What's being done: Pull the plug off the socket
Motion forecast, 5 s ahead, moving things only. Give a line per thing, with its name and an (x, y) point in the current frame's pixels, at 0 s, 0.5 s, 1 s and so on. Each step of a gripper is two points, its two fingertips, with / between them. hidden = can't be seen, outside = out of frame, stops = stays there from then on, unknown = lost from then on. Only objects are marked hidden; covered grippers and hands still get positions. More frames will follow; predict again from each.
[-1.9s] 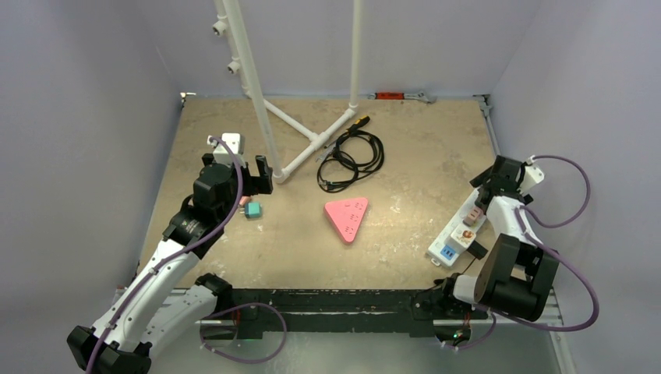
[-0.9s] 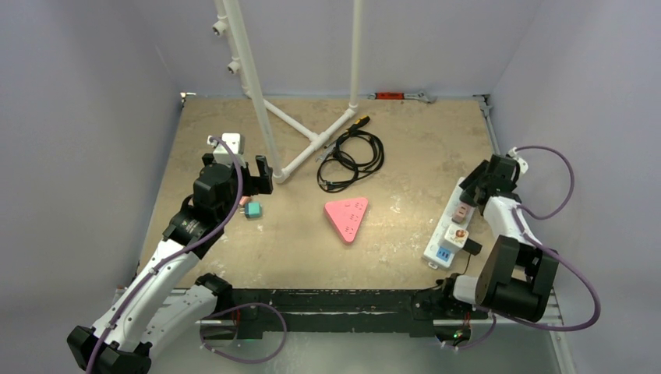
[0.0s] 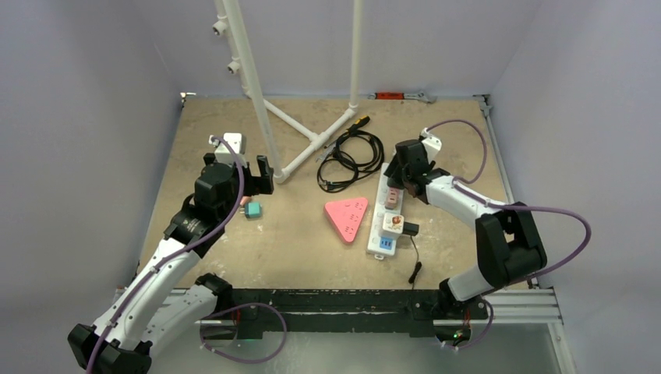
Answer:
white power strip: (387, 211) (381, 211) (381, 211) (381, 211) (381, 211) (381, 211) (381, 211) (378, 212) (348, 226) (323, 233) (316, 232)
pink triangular socket: (347, 218) (347, 218) (347, 218) (347, 218) (347, 218) (347, 218) (347, 218) (345, 218) (327, 217) (313, 214) (308, 212)
white plug adapter: hidden hidden (408, 182) (408, 182) (409, 183) (409, 183) (409, 183) (410, 186) (386, 204) (366, 217) (360, 217)
black power adapter with cord: (410, 228) (404, 228) (404, 228) (404, 228) (404, 228) (404, 228) (404, 228) (395, 231) (358, 247) (326, 256) (315, 256)
robot's left gripper: (237, 166)/(271, 168) (240, 168)/(273, 170) (279, 184)/(307, 194) (325, 185)/(350, 197) (363, 172)/(386, 185) (374, 180)/(398, 192) (384, 173)/(406, 184) (385, 177)/(400, 186) (362, 194)/(375, 207) (342, 207)/(352, 222) (338, 203)/(347, 217)
robot's right gripper: (392, 169)/(409, 178) (376, 153)/(402, 165) (404, 171)/(429, 181) (402, 181)/(424, 189) (408, 174)/(431, 185) (428, 172)/(452, 188) (428, 175)/(452, 190) (423, 176)/(447, 190) (413, 178)/(438, 188) (370, 204)/(391, 205) (351, 223)/(370, 220)

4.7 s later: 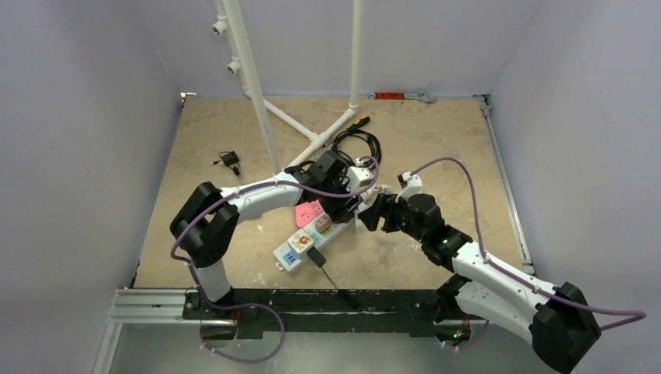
white power strip: (317, 232) (316, 231) (315, 230) (310, 229) (303, 228) stops
pink triangular socket: (309, 213) (308, 212) (306, 211) (304, 209) (301, 207) stops
white plug adapter: (360, 218) (360, 215) (359, 213) (354, 214) (348, 217) stops
black power adapter with cord: (316, 256) (315, 255) (313, 254) (305, 254) (293, 254) stops
robot's left gripper: (339, 205)/(348, 219) (338, 203)/(346, 217) (337, 203)/(346, 217) (334, 204)/(341, 219) (326, 207)/(332, 223) stops
robot's right gripper: (359, 214)/(378, 212) (350, 226)/(369, 224) (353, 216)/(373, 218) (356, 213)/(378, 213) (344, 221)/(367, 215) (339, 222)/(355, 215) (337, 224)/(351, 218) (339, 225)/(344, 223) stops

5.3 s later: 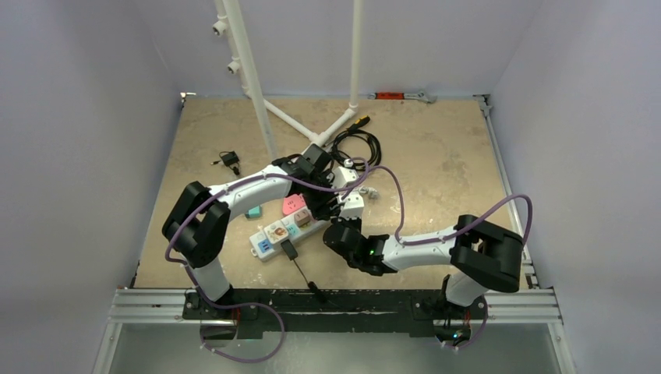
white plug adapter: (343, 212) (349, 215) (349, 213) (348, 212) (351, 212) (353, 212) (351, 210) (353, 208) (356, 208) (358, 208) (367, 209)
robot's left gripper: (322, 203)/(329, 218) (327, 206)/(334, 221) (327, 203)/(334, 218) (325, 203)/(333, 218) (330, 202)/(337, 217) (329, 202)/(336, 216) (326, 202)/(334, 217) (328, 200)/(335, 214) (327, 199)/(334, 213) (326, 199)/(334, 213) (325, 182)/(338, 204)
robot's right gripper: (335, 221)/(340, 221) (344, 223)/(348, 222) (342, 223)/(347, 221) (339, 222)/(344, 222) (348, 220)/(353, 218) (345, 221)/(350, 220) (342, 222)/(347, 221) (349, 218)/(353, 217) (348, 218)/(353, 217) (355, 213)/(359, 212) (362, 213)/(366, 212)

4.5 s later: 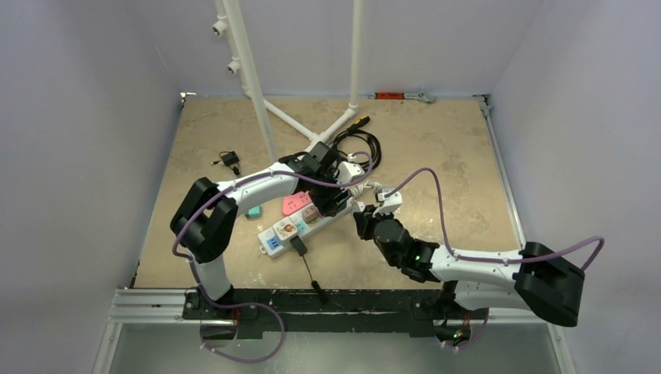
white plug adapter: (358, 208) (367, 210) (329, 215) (290, 212) hidden hidden hidden (221, 230) stops
robot's left gripper: (326, 199)/(334, 213) (325, 180)/(339, 203) (258, 135)/(283, 154) (221, 133)/(252, 140) (188, 137)/(222, 132) (189, 138)/(223, 133) (192, 139)/(226, 134) (201, 139)/(233, 136) (236, 146)/(266, 149) (280, 186)/(301, 196) (296, 209)/(313, 221)
robot's right gripper: (355, 213)/(360, 212) (362, 213)/(366, 212) (328, 223)/(332, 221) (264, 211)/(269, 208) (245, 201)/(249, 198) (232, 206)/(242, 200) (230, 209)/(250, 195) (250, 204)/(274, 187) (301, 200)/(330, 188) (321, 200)/(349, 186) (321, 200)/(346, 185)

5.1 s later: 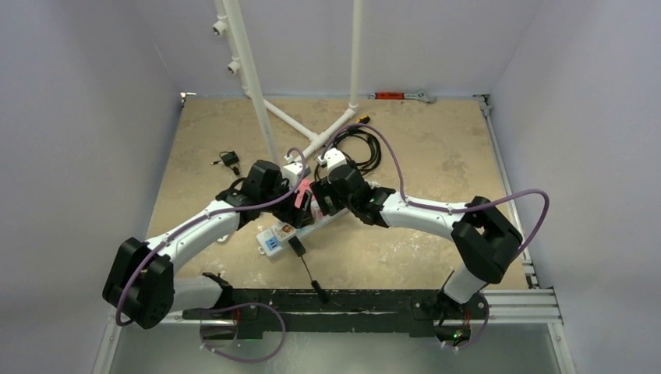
dark green cube adapter: (333, 201) (333, 201) (333, 201) (333, 201) (336, 198) (338, 202) (341, 208) stops
robot's left gripper: (296, 209)/(313, 221) (300, 208)/(315, 217) (301, 211)/(313, 218) (304, 213)/(311, 217) (308, 212)/(314, 216) stops
robot's right gripper: (320, 200)/(345, 185) (320, 200)/(343, 187) (320, 200)/(341, 188) (322, 199)/(338, 190) (326, 195)/(341, 188) (333, 202)/(349, 194) stops

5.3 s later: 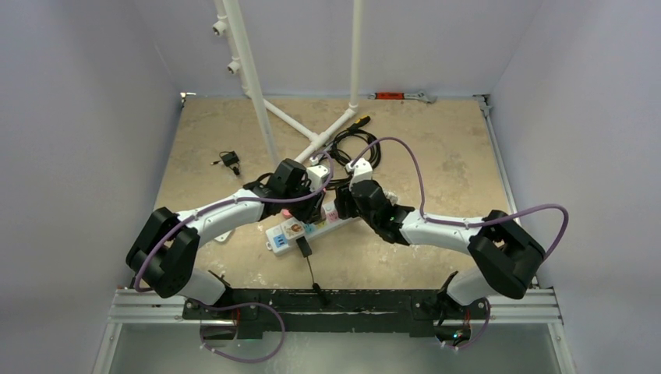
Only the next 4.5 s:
white power strip: (316, 223) (319, 222) (324, 222) (330, 221) (336, 222) (341, 222) (348, 223) (352, 224) (354, 223) (358, 220)
dark green cube adapter: (345, 207) (348, 206) (351, 210) (358, 209) (365, 210) (370, 213) (378, 216) (383, 216) (383, 217) (388, 209)
black power adapter with cord: (304, 247) (306, 247) (309, 246) (314, 244) (318, 243) (321, 242) (327, 241) (332, 241) (333, 241) (341, 242)
robot's left gripper: (313, 213)/(319, 218) (316, 214)/(322, 219) (323, 215)/(328, 221) (324, 216)/(329, 221) (335, 213)/(341, 219) (343, 215)/(348, 221) (345, 216)/(351, 222) (350, 215)/(355, 222) (351, 217)/(356, 223) (356, 215)/(361, 221)
robot's right gripper: (337, 200)/(353, 194) (340, 200)/(357, 195) (343, 204)/(361, 199) (345, 204)/(363, 199) (358, 200)/(375, 197) (365, 207)/(383, 205) (370, 208)/(388, 206) (375, 209)/(393, 207) (375, 211)/(394, 210) (381, 192)/(399, 193)

